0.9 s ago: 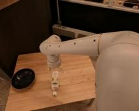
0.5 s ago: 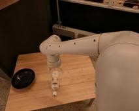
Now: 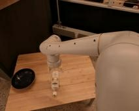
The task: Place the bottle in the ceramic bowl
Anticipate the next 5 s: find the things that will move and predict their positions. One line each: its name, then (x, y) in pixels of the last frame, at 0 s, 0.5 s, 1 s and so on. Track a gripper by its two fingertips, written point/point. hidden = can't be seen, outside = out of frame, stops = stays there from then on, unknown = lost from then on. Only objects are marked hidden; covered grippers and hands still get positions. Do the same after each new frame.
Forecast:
white labeled plastic bottle: (55, 83) (55, 83) (55, 83) (55, 83) (55, 83) (55, 83) (55, 83) (55, 83) (52, 82) (49, 78) (42, 71)
robot's right gripper: (49, 73)/(63, 72) (49, 73)/(63, 72) (49, 73)/(63, 72) (52, 71)/(65, 71) (53, 69)/(64, 70) (49, 70)/(60, 71) (49, 74)/(60, 74) (50, 76)/(59, 76) (51, 76)/(52, 76) (48, 73)/(49, 73) (44, 65)/(45, 65)

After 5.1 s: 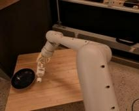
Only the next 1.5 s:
white labeled plastic bottle: (41, 69) (34, 67) (30, 69) (27, 69)
robot's right gripper: (42, 64)/(43, 64) (35, 62)/(36, 62) (31, 62)/(34, 63) (21, 60)/(34, 63)

